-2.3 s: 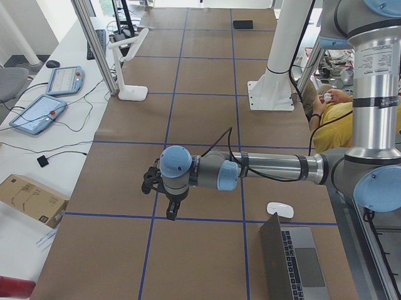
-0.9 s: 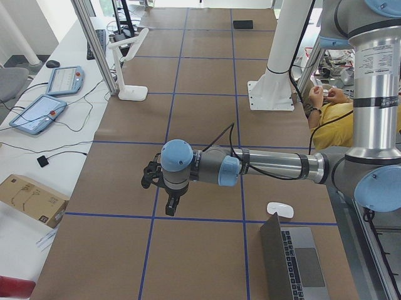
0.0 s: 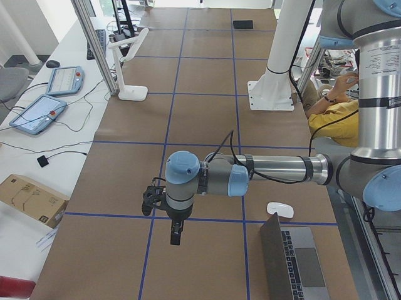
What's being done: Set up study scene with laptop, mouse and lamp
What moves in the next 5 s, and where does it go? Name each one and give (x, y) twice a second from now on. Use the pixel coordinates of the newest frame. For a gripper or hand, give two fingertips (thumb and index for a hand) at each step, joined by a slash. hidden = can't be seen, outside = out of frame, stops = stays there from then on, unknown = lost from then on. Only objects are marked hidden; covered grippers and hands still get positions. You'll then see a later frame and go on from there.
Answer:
hand on the left: (355, 82)/(358, 76) (354, 81)/(357, 75) (353, 81)/(356, 74) (353, 81)/(356, 74) (353, 81)/(356, 74) (353, 81)/(355, 75) (354, 81)/(356, 75) (346, 83)/(345, 78) (330, 89)/(324, 83) (327, 92)/(322, 87) (328, 93)/(323, 88)
hand on the right: (334, 100)/(332, 96) (334, 100)/(332, 95) (333, 99)/(332, 95) (333, 99)/(332, 95) (332, 99)/(331, 95) (332, 99)/(331, 95) (332, 99)/(331, 95) (332, 97)/(331, 92) (331, 93)/(333, 87) (332, 91)/(332, 85) outside
robot's left gripper: (176, 241)/(180, 216) (200, 249)/(191, 223) (239, 240)/(218, 221) (242, 247)/(220, 228) (261, 250)/(237, 232) (291, 256)/(264, 244) (304, 254)/(278, 250) (304, 258)/(280, 257) (303, 264)/(281, 263) (294, 264)/(282, 265) (285, 265)/(284, 265)

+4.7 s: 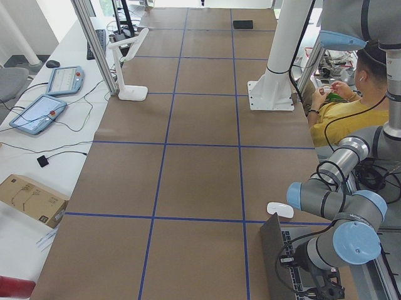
grey laptop: (291, 264) (286, 263) (267, 259) (235, 243) (199, 225) (176, 201) (171, 168) (166, 135) (165, 113) (170, 106) (174, 98)
hand on the left: (326, 94)/(323, 88) (329, 93)/(324, 88) (330, 93)/(324, 87) (329, 91)/(324, 86) (328, 90)/(324, 84) (327, 89)/(324, 83) (327, 89)/(323, 84) (328, 89)/(322, 84) (332, 88)/(327, 83) (341, 85)/(340, 80) (350, 83)/(352, 76)
hand on the right: (333, 91)/(331, 85) outside outside outside outside (335, 81)/(334, 75) (333, 84)/(333, 77) (332, 87)/(331, 80) (332, 90)/(331, 84) (334, 94)/(332, 89) (335, 98)/(333, 94)
robot's left gripper: (287, 265)/(285, 265) (281, 265)/(280, 265) (264, 262)/(263, 262) (234, 247)/(233, 246) (192, 214)/(191, 213) (154, 167)/(153, 167) (141, 122)/(140, 122) (145, 92)/(144, 92) (152, 81)/(152, 81) (158, 73)/(157, 72) (162, 68)/(161, 68)

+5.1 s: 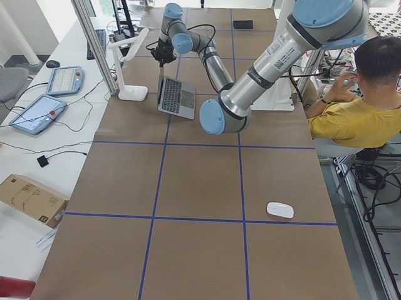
hand on the left: (353, 82)/(355, 76) (353, 82)/(356, 75) (354, 81)/(356, 75) (354, 81)/(357, 75) (354, 82)/(356, 75) (353, 81)/(355, 75) (344, 86)/(344, 81) (329, 93)/(326, 90) outside outside outside
hand on the right: (336, 99)/(333, 95) (336, 99)/(333, 95) (336, 99)/(333, 95) (336, 99)/(333, 95) (336, 99)/(333, 95) (335, 99)/(333, 95) (333, 98)/(331, 93) (328, 97)/(328, 91) (337, 98)/(336, 93) outside outside
robot's left gripper: (162, 67)/(161, 67) (162, 68)/(161, 67) (161, 70)/(160, 70) (159, 72)/(159, 72) (161, 76)/(157, 74) (168, 72)/(154, 66) (178, 79)/(165, 68) (185, 101)/(177, 87) (189, 123)/(188, 108) (182, 153)/(187, 139) (176, 199)/(184, 179)
robot's right gripper: (203, 9)/(204, 4) (204, 10)/(204, 4) (204, 10)/(204, 5) (204, 11)/(204, 5) (204, 11)/(204, 6) (204, 11)/(204, 6) (204, 11)/(204, 6) (204, 11)/(204, 6) (201, 10)/(201, 5) (203, 11)/(202, 7) (213, 12)/(212, 7)

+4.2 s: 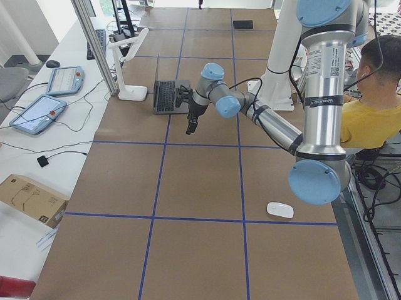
hand on the left: outside outside outside (318, 104)/(312, 98) (318, 104)/(312, 98) (318, 104)/(312, 98) (318, 104)/(312, 98) (314, 104)/(309, 98) (311, 104)/(307, 99) (308, 104)/(305, 99) outside
robot's left gripper: (188, 133)/(189, 119) (178, 169)/(185, 153) (178, 210)/(185, 189) (180, 216)/(187, 195) (185, 228)/(190, 205) (196, 236)/(200, 212) (205, 239)/(208, 215) stops
robot's right gripper: (201, 11)/(201, 6) (206, 11)/(205, 7) (217, 12)/(215, 8) (215, 8)/(212, 5) (212, 6)/(213, 3) (215, 6)/(216, 2) (215, 5)/(216, 1) (222, 4)/(224, 2) (219, 1)/outside outside outside

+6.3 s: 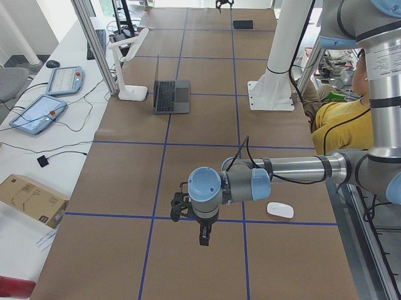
black mouse pad: (243, 24) (243, 24) (243, 24) (243, 24) (243, 24) (243, 24) (243, 24) (242, 25) (239, 25) (236, 25) (226, 27)
robot's right gripper: (222, 14)/(231, 11) (227, 18)/(237, 14) (232, 20)/(240, 15) (232, 21)/(241, 16) (233, 23)/(242, 17) (234, 23)/(242, 18) (235, 23)/(241, 19) (236, 22)/(239, 20) (237, 21)/(237, 21) (234, 21)/(234, 21) (223, 20)/(223, 20)

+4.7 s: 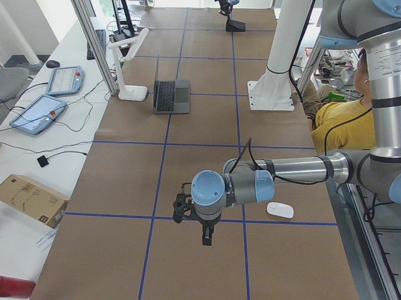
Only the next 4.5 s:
black mouse pad: (235, 26) (219, 29) (204, 32) (189, 35) (187, 47) (186, 54) (186, 58) (185, 60) stops
robot's right gripper: (230, 21)/(230, 21) (216, 20)/(216, 20) (199, 20)/(199, 20) (188, 25)/(188, 25) (185, 38)/(185, 38) (185, 47)/(185, 47) (183, 52)/(183, 52) (180, 52)/(180, 52) (177, 53)/(177, 53) (175, 55)/(176, 55)

